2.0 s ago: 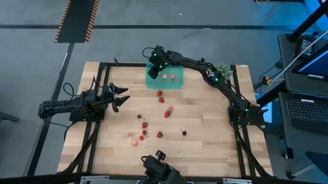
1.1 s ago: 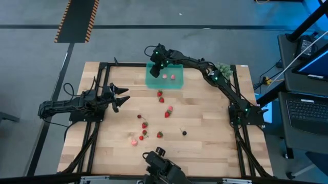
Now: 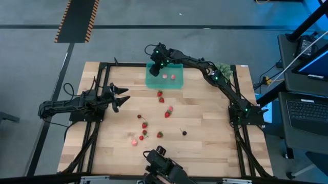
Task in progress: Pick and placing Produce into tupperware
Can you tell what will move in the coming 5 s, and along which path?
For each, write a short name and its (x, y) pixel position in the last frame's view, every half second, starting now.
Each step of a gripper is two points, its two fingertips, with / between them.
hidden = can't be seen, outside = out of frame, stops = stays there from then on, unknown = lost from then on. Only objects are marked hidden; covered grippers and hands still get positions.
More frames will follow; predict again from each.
robot's left gripper: (129, 90)/(130, 97) (129, 90)/(130, 97) (129, 90)/(130, 97) (129, 90)/(130, 97) (129, 90)/(130, 97) (129, 90)/(130, 97) (131, 94)/(132, 102) (142, 114)/(142, 122) (136, 110)/(138, 118) (139, 112)/(139, 119) (140, 113)/(140, 120)
robot's right gripper: (151, 69)/(153, 66) (164, 69)/(166, 67) (184, 85)/(185, 81) (194, 111)/(196, 107) (189, 127)/(191, 123) (188, 129)/(189, 124) stops

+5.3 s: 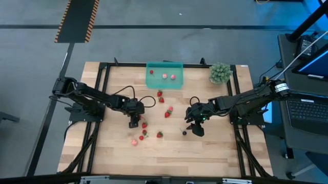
dark red cherry: (139, 117) (139, 117) (139, 117) (139, 117) (140, 116) (142, 117) (140, 122) (146, 111) hidden hidden hidden
robot's left gripper: (141, 114)/(141, 120) (141, 116)/(141, 118) (139, 114)/(140, 119) (138, 115)/(139, 120) (139, 117)/(139, 118) (143, 117)/(143, 117) (141, 124)/(140, 125) (145, 115)/(145, 116) (153, 81)/(153, 81) (154, 68)/(154, 69) (157, 70)/(158, 70)

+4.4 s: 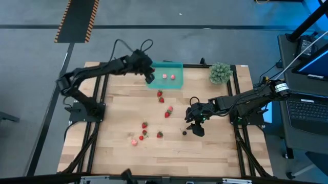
robot's left gripper: (154, 70)/(154, 71) (157, 69)/(157, 70) (157, 72)/(158, 73) (155, 70)/(156, 71) (155, 71)/(156, 71) (154, 72)/(156, 73) (153, 71)/(156, 74) (154, 67)/(156, 70) (150, 69)/(153, 72) (151, 72)/(153, 75) (139, 89)/(140, 93)

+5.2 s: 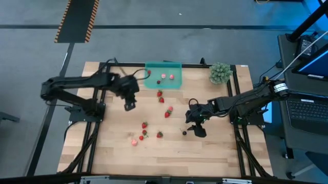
black cherry: (184, 133) (184, 133) hidden hidden hidden hidden (164, 116) (160, 109) (157, 104) stops
robot's left gripper: (135, 97)/(136, 102) (136, 99)/(137, 104) (136, 100)/(137, 104) (136, 100)/(137, 104) (135, 98)/(137, 102) (135, 97)/(137, 102) (135, 96)/(137, 101) (144, 91)/(145, 96) (153, 99)/(152, 104) (155, 98)/(154, 104) (155, 101)/(154, 102)
robot's right gripper: (188, 131)/(186, 124) (186, 136)/(185, 129) (185, 137)/(184, 130) (184, 137)/(183, 130) (184, 135)/(183, 131) (178, 131)/(177, 128) (163, 108)/(163, 104) (157, 106)/(156, 102) stops

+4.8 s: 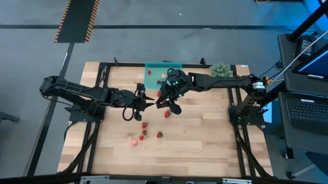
black cherry: (157, 104) (157, 104) (157, 104) (157, 103) (155, 83) hidden hidden hidden hidden hidden (149, 77)
robot's left gripper: (155, 100)/(154, 103) (154, 101)/(154, 102) (154, 102)/(154, 102) (152, 102)/(152, 102) (149, 82)/(149, 82) (150, 72)/(150, 72) (152, 74)/(152, 74) (151, 74)/(151, 74) (151, 75)/(151, 75) (150, 77)/(150, 77) (149, 77)/(150, 78)
robot's right gripper: (158, 108)/(156, 104) (158, 108)/(156, 104) (157, 108)/(155, 102) (159, 99)/(158, 91) (185, 99)/(185, 93) (193, 100)/(194, 93) (193, 105)/(194, 98) (194, 108)/(194, 101) stops

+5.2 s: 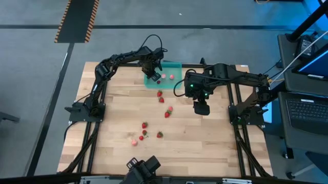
robot's left gripper: (149, 77)/(151, 78) (153, 68)/(155, 71) (144, 77)/(145, 80) (129, 107)/(131, 110) (145, 128)/(146, 131) (148, 135)/(147, 138) (149, 133)/(148, 138) (149, 133)/(148, 138) (148, 135)/(147, 139) (146, 129)/(145, 133) (148, 133)/(148, 135)
robot's right gripper: (194, 108)/(194, 101) (194, 108)/(194, 101) (190, 108)/(190, 100) (190, 108)/(190, 100) stops

